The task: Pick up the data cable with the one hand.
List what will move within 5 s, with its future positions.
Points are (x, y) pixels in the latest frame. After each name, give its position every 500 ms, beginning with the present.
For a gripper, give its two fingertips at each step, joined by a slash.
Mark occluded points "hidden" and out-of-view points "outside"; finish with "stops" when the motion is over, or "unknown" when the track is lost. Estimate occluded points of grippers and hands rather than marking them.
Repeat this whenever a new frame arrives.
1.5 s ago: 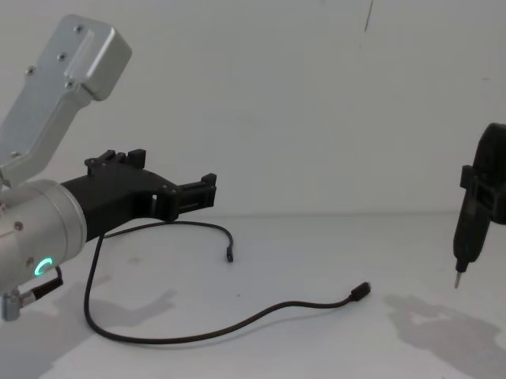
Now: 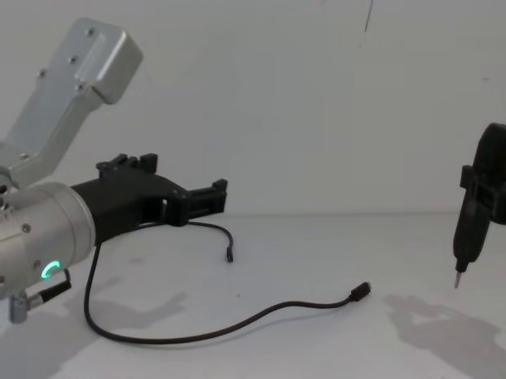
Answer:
black data cable: (195, 302) (195, 302) (195, 302) (195, 302) (195, 302) (193, 301) (188, 298) (183, 296) (180, 287) (182, 258) (178, 244)
black voltage tester pen: (480, 197) (480, 197) (480, 197) (480, 197) (480, 197) (480, 197) (480, 196) (479, 195) (470, 170) (447, 117) (422, 86)
left gripper: (221, 196)/(150, 164) (248, 232)/(183, 198) (274, 268)/(217, 231) (290, 295)/(237, 257) (289, 310)/(238, 273) (285, 316)/(241, 285) (276, 311)/(248, 291) (267, 306)/(254, 296) (266, 291)/(259, 285) (250, 253)/(244, 248) (236, 235)/(229, 229)
right gripper: (466, 177)/(480, 175) (466, 177)/(480, 175) (466, 177)/(480, 175) (466, 177)/(480, 175) (466, 177)/(480, 175) (465, 177)/(480, 175) (465, 176)/(479, 174) (464, 175)/(479, 173) (456, 151)/(471, 150) (434, 96)/(450, 99) (411, 65)/(426, 69)

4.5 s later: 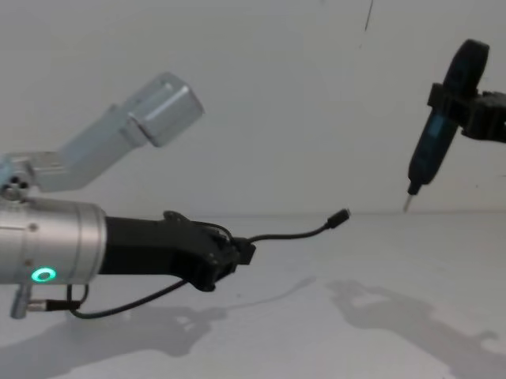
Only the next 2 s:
black data cable: (182, 258) (178, 244) (177, 242) stops
black voltage tester pen: (447, 117) (422, 86) (412, 85) (401, 83) (393, 82)
left gripper: (250, 253)/(244, 248) (236, 235)/(229, 229) (234, 231)/(227, 226) (232, 228)/(225, 223) (230, 226)/(223, 220)
right gripper: (434, 96)/(450, 99) (411, 65)/(426, 69) (401, 62)/(416, 68) (391, 60)/(406, 66) (383, 58)/(398, 64)

